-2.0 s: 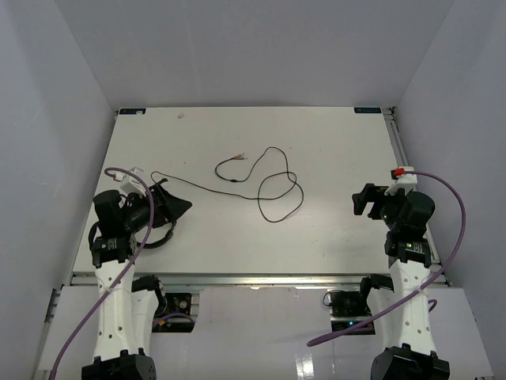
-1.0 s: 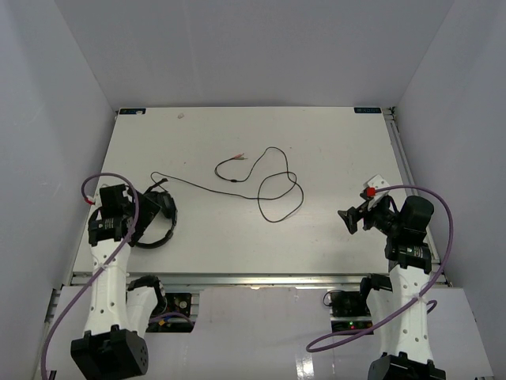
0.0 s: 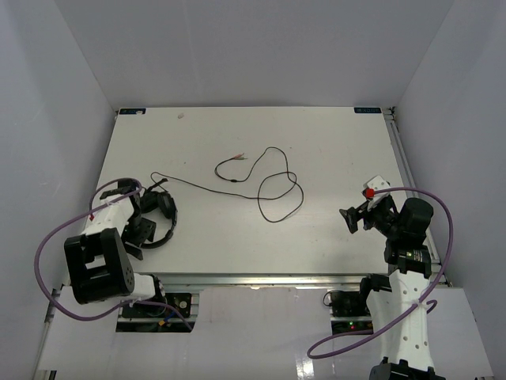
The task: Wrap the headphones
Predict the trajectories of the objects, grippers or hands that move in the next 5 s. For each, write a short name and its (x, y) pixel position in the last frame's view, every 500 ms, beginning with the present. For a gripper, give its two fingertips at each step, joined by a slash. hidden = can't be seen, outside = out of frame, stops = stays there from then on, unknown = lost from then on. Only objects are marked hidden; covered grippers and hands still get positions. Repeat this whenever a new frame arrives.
black headphones: (153, 217) (156, 218) (200, 185) (233, 171) (242, 148) (240, 128) (238, 125) (236, 123) (233, 118) (224, 94) (236, 90)
thin black headphone cable: (255, 184) (255, 184) (260, 184) (263, 183) (265, 181) (265, 180) (265, 180) (265, 180) (265, 180) (263, 177) (259, 167)
robot's left gripper: (139, 259)/(150, 242) (142, 252)/(144, 248) (166, 195)/(169, 194) (210, 167)/(213, 167) (222, 148)/(224, 148) (224, 127)/(225, 126) (220, 112)/(222, 111) (221, 132)/(223, 131) (215, 126)/(217, 125) (203, 110)/(205, 108) (214, 113)/(216, 111)
robot's right gripper: (340, 209)/(362, 193) (340, 209)/(362, 193) (332, 218)/(350, 198) (316, 192)/(325, 168) (273, 187)/(276, 163) (251, 201)/(248, 179) (256, 205)/(254, 182) (256, 184)/(256, 159) (258, 188)/(258, 176) (264, 184)/(264, 184) (271, 183)/(271, 183)

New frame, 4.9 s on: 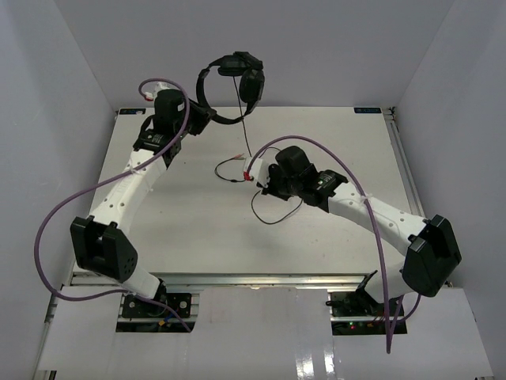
black headphones: (234, 85) (248, 123) (257, 150) (262, 129) (265, 118) (266, 113) (270, 111) (278, 119) (283, 124) (280, 157) (283, 165)
thin black headphone cable: (258, 166) (265, 173) (269, 177) (269, 174) (269, 172) (269, 172) (269, 172) (269, 174) (271, 173) (275, 177) (277, 177)
robot's left gripper: (213, 113)/(215, 111) (213, 145)/(216, 143) (224, 154)/(227, 153) (228, 130)/(230, 128) (240, 142)/(242, 139) (244, 137)/(245, 135) (248, 134)/(250, 132) (256, 137)/(258, 135) (255, 140)/(257, 138) (253, 164)/(256, 164) (250, 162)/(253, 163)
robot's right gripper: (268, 187)/(268, 186) (289, 148)/(289, 148) (288, 158)/(288, 158) (286, 176)/(286, 175) (285, 190)/(285, 190) (285, 201)/(285, 201) (282, 207)/(282, 207) (278, 203)/(278, 203) (278, 190)/(278, 190) (296, 157)/(296, 157) (313, 148)/(313, 148)

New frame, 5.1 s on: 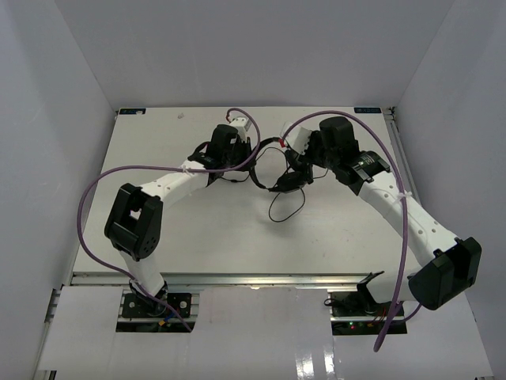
black headphones: (284, 165) (285, 176) (285, 183) (285, 173) (301, 130) (302, 100) (264, 62) (244, 74) (251, 146) (270, 187) (277, 188)
thin black headphone cable: (277, 177) (278, 179) (278, 180) (277, 177) (277, 155) (277, 142) (259, 127) (249, 133) (261, 163) (272, 177) (272, 177)
robot's left gripper: (253, 162)/(256, 163) (258, 172)/(260, 173) (258, 174)/(260, 175) (259, 160)/(261, 161) (272, 112)/(275, 112) (270, 97)/(272, 96) (227, 78)/(229, 76) (202, 91)/(205, 89) (215, 151)/(218, 151) (241, 169)/(244, 170) (253, 168)/(255, 170)
robot's right gripper: (313, 147)/(313, 147) (305, 155)/(305, 155) (291, 152)/(291, 152) (292, 161)/(293, 160) (273, 169)/(273, 163) (261, 183)/(260, 180) (264, 201)/(264, 201) (273, 203)/(273, 203) (286, 145)/(286, 145) (304, 137)/(304, 137) (283, 158)/(283, 158)

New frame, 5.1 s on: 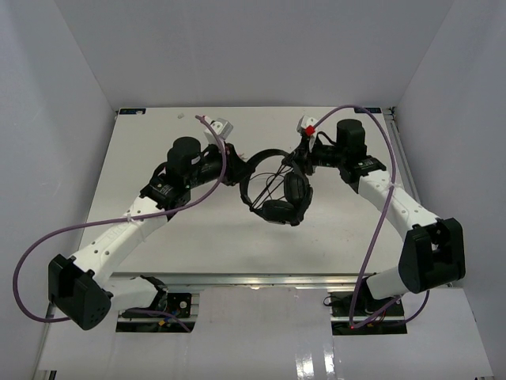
black headphones: (278, 188) (284, 126) (262, 82) (246, 62) (265, 132) (270, 174) (263, 168) (260, 162) (261, 172) (269, 186) (280, 190)
thin black headphone cable: (272, 177) (268, 143) (257, 121) (247, 115) (260, 153) (271, 184) (276, 189) (273, 186) (276, 190) (279, 196) (283, 198)
robot's left gripper: (253, 167)/(255, 168) (264, 117)/(266, 117) (229, 91)/(231, 90) (203, 67)/(205, 65) (231, 134)/(234, 134) (236, 149)/(239, 151) (229, 149)/(232, 150) (223, 140)/(226, 142) (224, 149)/(226, 151) (243, 162)/(245, 164) (254, 163)/(256, 165)
robot's right gripper: (282, 161)/(282, 161) (261, 177)/(261, 171) (264, 194)/(263, 191) (260, 193)/(260, 193) (275, 163)/(275, 163) (313, 145)/(313, 144) (287, 152)/(287, 152) (284, 170)/(284, 170) (304, 150)/(304, 150) (287, 148)/(287, 148) (292, 153)/(293, 151)

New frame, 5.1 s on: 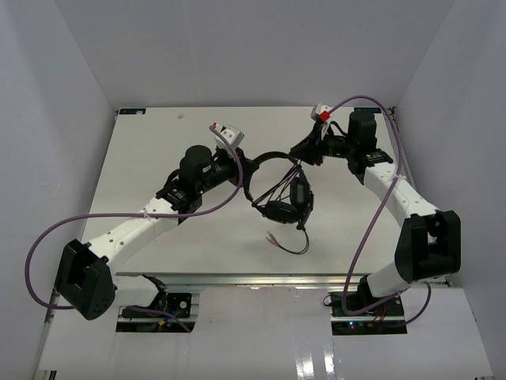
black headphones: (281, 191) (289, 149) (276, 96) (262, 99) (263, 161) (274, 180) (282, 181) (281, 168) (268, 167) (272, 169) (274, 178)
thin black headphone cable: (283, 199) (285, 167) (273, 124) (264, 122) (268, 164) (275, 176) (277, 180) (278, 172) (267, 174) (270, 174) (275, 183)
robot's left gripper: (257, 163)/(259, 165) (260, 128)/(262, 129) (232, 79)/(235, 78) (223, 80)/(226, 78) (227, 155)/(230, 155) (247, 153)/(250, 155) (257, 152)/(260, 153) (250, 163)/(253, 162) (238, 179)/(240, 177) (236, 180)/(242, 175) (224, 178)/(247, 169)
robot's right gripper: (289, 153)/(290, 150) (279, 171)/(279, 163) (265, 197)/(264, 191) (255, 184)/(255, 184) (292, 150)/(292, 150) (301, 145)/(302, 143) (278, 184)/(279, 181) (275, 198)/(275, 198) (270, 204)/(270, 205) (275, 196)/(281, 197) (302, 204)/(317, 199)

